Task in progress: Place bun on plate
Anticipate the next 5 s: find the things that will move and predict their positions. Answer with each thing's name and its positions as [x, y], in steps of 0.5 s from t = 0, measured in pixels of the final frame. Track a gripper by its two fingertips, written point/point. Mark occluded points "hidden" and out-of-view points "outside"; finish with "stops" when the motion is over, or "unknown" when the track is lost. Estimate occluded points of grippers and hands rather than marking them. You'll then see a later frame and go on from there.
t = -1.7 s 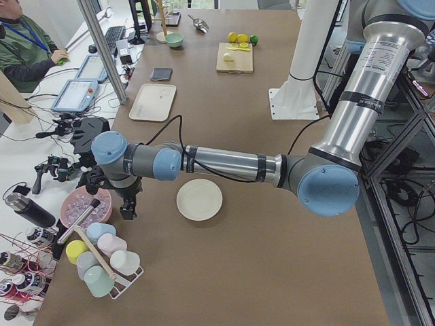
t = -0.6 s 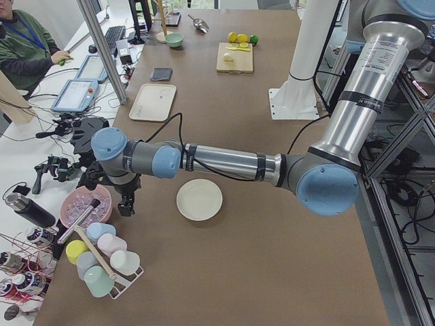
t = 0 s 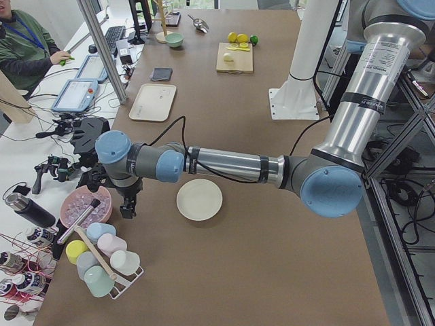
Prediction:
robot's left gripper: [133, 214]/[140, 191] [131, 213]/[139, 190] [131, 210]/[140, 187] [140, 200]/[151, 180] [162, 210]/[174, 192] [178, 217]/[191, 200] [185, 220]/[196, 205] [189, 224]/[199, 211] [188, 226]/[197, 216] [189, 225]/[196, 216] [193, 221]/[194, 220]
robot's right gripper: [189, 6]/[190, 1] [189, 5]/outside [189, 5]/outside [190, 6]/[190, 1] [191, 9]/[191, 4] [193, 13]/[193, 8] [194, 15]/[194, 10] stops

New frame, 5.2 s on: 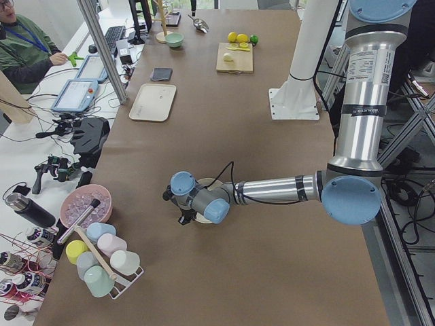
round cream plate: [206, 200] [197, 168] [189, 135] [186, 107] [203, 94] [210, 95] [215, 98] [218, 101] stops
robot's left gripper: [193, 218]/[194, 217] [181, 194]/[181, 194] [166, 148]/[166, 148] [178, 115]/[179, 115] [200, 105]/[200, 104] [212, 104]/[212, 104] [215, 107]/[216, 104] [198, 107]/[203, 94] [170, 112]/[177, 98] [163, 116]/[171, 102] [165, 119]/[173, 105]
robot's right gripper: [194, 17]/[194, 12] [195, 19]/[194, 14] [196, 23]/[195, 18] [196, 26]/[195, 21] [197, 27]/[196, 22] [195, 28]/[194, 22] [195, 31]/[193, 25] [196, 34]/[193, 28] [209, 50]/[207, 43] [222, 57]/[219, 50] [227, 58]/[225, 50]

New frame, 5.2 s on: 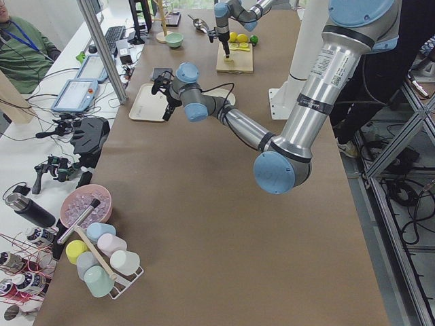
pale yellow bun: [228, 57] [228, 57] [228, 57] [223, 56] [218, 59] [217, 69] [216, 79] hidden hidden hidden hidden
robot's left gripper: [165, 119]/[173, 105] [164, 119]/[172, 104] [166, 117]/[173, 103] [171, 112]/[178, 99] [176, 113]/[183, 99] [179, 111]/[185, 97] [178, 109]/[185, 95] [177, 112]/[184, 97] [174, 115]/[180, 101] [165, 113]/[171, 98] [159, 112]/[165, 97]
robot's right gripper: [228, 58]/[226, 51] [229, 60]/[227, 52] [229, 59]/[228, 56] [226, 54]/[225, 53] [214, 60]/[214, 59] [211, 68]/[210, 68] [215, 84]/[215, 84] [220, 96]/[219, 96] [221, 98]/[219, 95] [222, 96]/[217, 90] [219, 92]/[214, 87]

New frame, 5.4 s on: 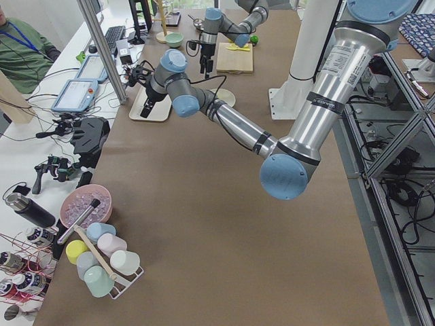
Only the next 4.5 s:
robot's left gripper: [143, 116]/[151, 100] [131, 132]/[141, 115] [115, 166]/[127, 146] [114, 187]/[125, 165] [119, 204]/[127, 179] [127, 212]/[131, 187] [129, 213]/[132, 188] [133, 211]/[133, 187] [133, 211]/[134, 188] [135, 214]/[137, 191]
robot's right gripper: [207, 80]/[202, 75] [191, 56]/[187, 51] [184, 36]/[180, 30] [186, 19]/[183, 14] [190, 11]/[189, 6] [193, 7]/[193, 1] stops

